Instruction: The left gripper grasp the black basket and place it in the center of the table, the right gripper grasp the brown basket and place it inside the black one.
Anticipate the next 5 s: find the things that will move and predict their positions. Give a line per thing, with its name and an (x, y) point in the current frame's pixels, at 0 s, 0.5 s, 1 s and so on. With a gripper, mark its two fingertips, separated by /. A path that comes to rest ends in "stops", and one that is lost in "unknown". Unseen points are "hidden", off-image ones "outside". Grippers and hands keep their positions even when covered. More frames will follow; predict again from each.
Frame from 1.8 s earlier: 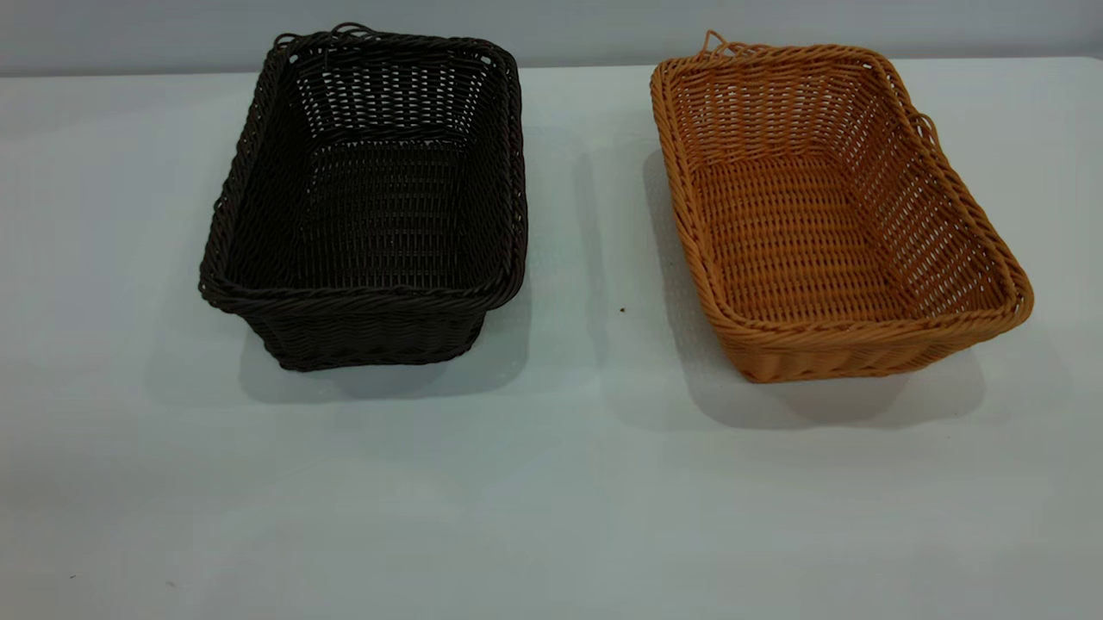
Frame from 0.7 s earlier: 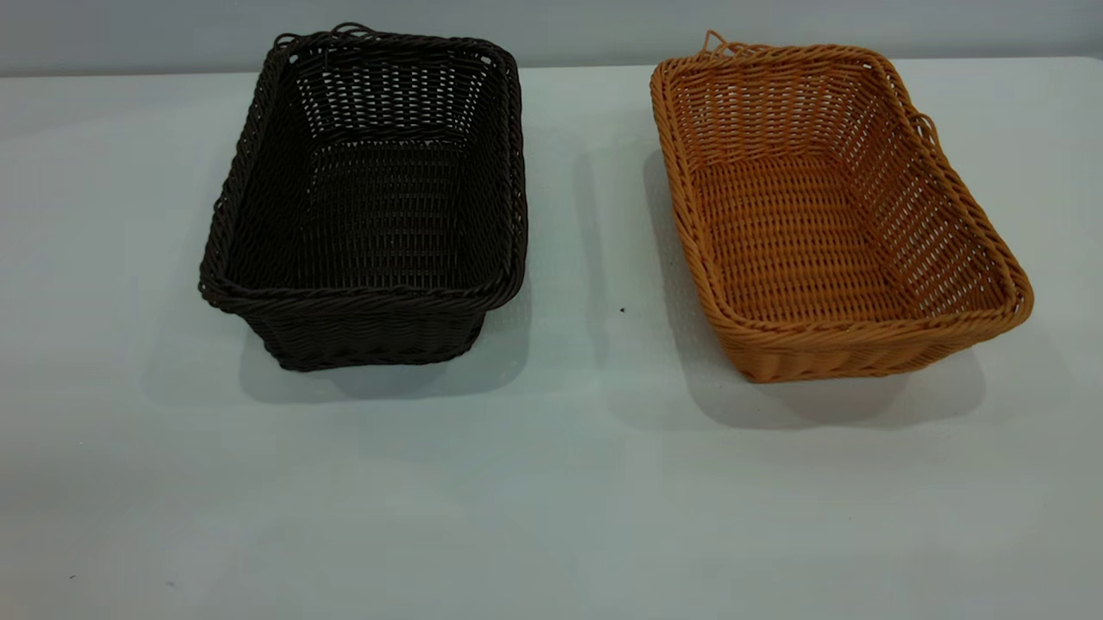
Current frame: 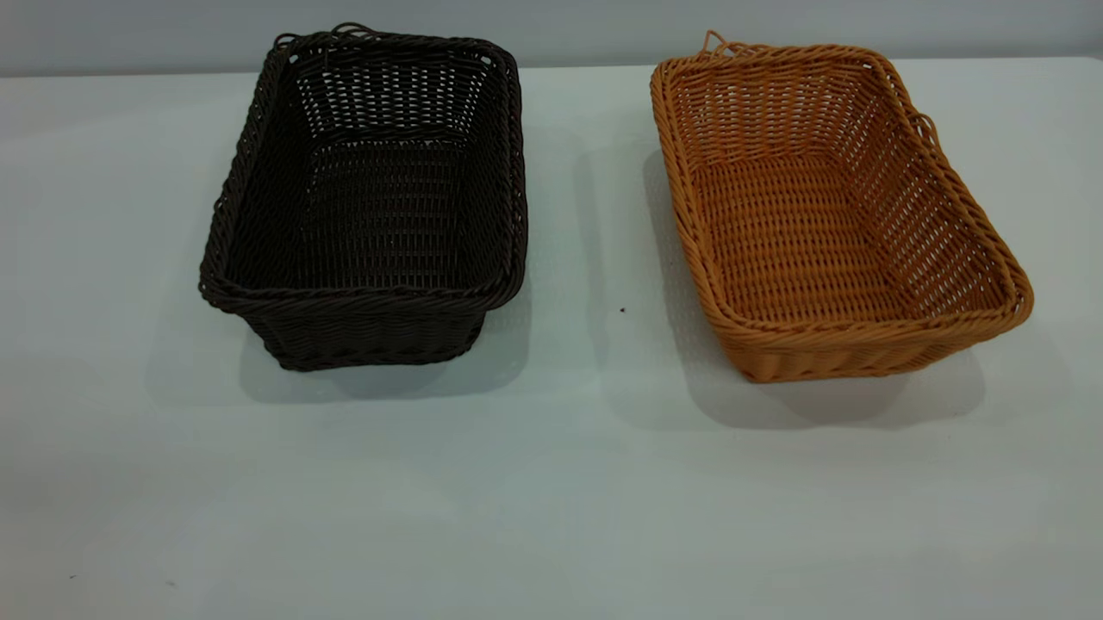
black wicker basket: (369, 201) (369, 201) (369, 201) (369, 201) (369, 201) (373, 201) (382, 199) (362, 214) (414, 253) (469, 295) (496, 317)
brown wicker basket: (827, 212) (827, 212) (827, 212) (827, 212) (819, 213) (804, 216) (797, 218) (783, 136) (763, 45) (763, 10) (769, 0)
robot's left gripper: outside outside outside outside/(66, 62) (58, 114)/(122, 108) (196, 144)/(248, 140) (272, 224)/(314, 222) (281, 223)/(289, 224) (328, 194)/(332, 200) (480, 231)/(479, 239) (501, 224)/(502, 254)
robot's right gripper: outside outside (880, 245)/(956, 341) (714, 261)/(753, 355) (757, 330)/(787, 408) (768, 328)/(797, 404) (775, 333)/(801, 401) (777, 307)/(782, 320) (830, 143)/(836, 152) (870, 47)/(876, 56) (878, 37)/(885, 45)

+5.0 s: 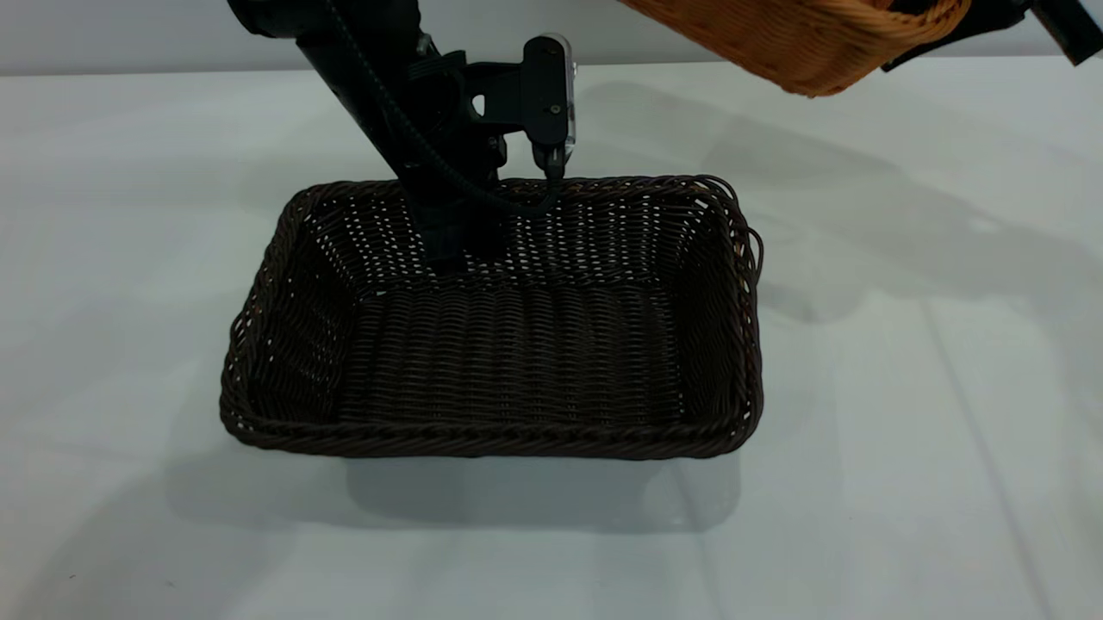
brown wicker basket: (767, 0) (795, 0) (631, 41) (442, 167) (473, 258) (486, 258) (489, 265) stops
robot's left gripper: (499, 227)/(499, 253) (505, 44)/(505, 102) outside outside outside outside outside outside outside outside outside
robot's right gripper: (874, 43)/(881, 52) outside (791, 52)/(800, 59) (665, 173)/(677, 177) (675, 274)/(687, 277) (710, 327)/(722, 330) (688, 322)/(731, 333) (721, 266)/(805, 267) outside outside outside

